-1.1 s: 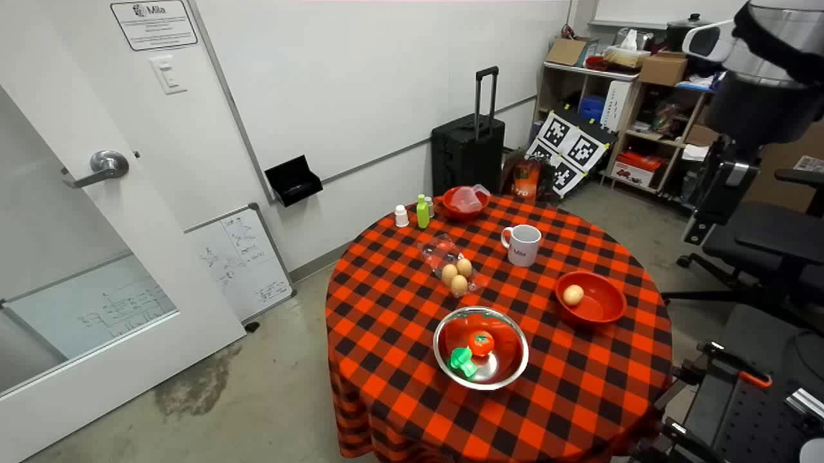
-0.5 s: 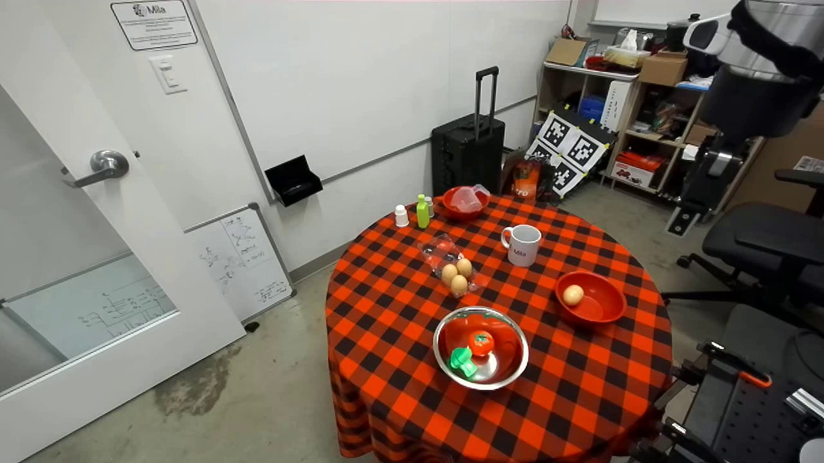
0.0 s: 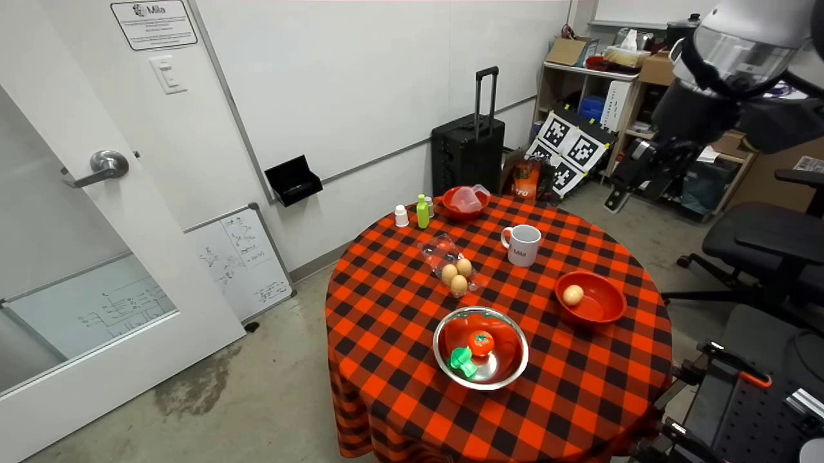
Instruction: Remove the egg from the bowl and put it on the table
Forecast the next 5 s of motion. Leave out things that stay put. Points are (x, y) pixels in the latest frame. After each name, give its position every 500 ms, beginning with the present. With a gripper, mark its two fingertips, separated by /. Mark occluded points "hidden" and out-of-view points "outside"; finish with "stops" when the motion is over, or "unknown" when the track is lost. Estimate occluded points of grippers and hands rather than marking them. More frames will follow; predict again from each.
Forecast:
gripper: (646, 195)/(610, 207) (623, 230)/(578, 230) (610, 267)/(565, 255) (605, 280)/(566, 258) (600, 287)/(565, 262) (602, 287)/(568, 264) (600, 289)/(567, 268) (602, 300)/(570, 280) (601, 303)/(569, 283) stops

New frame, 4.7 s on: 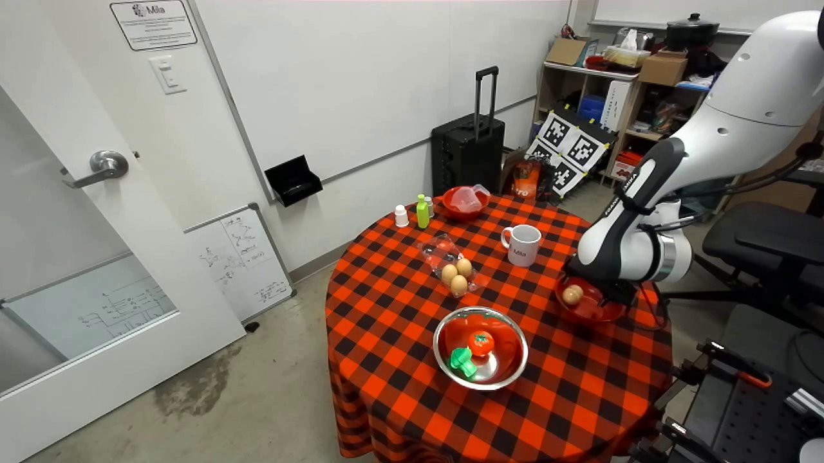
brown egg: (572, 295) (572, 295) (574, 295) (574, 290) (569, 274) (555, 271) (542, 270) (525, 265) (514, 273) (514, 282) (515, 289)
gripper: (596, 304)/(566, 284) (593, 304)/(565, 286) (583, 303)/(567, 293) (580, 302)/(565, 291) (580, 277)/(564, 266) (557, 276)/(539, 266) (552, 273)/(534, 265) (529, 267)/(512, 261) (519, 276)/(502, 271) (519, 287)/(503, 281) (522, 293)/(505, 288)

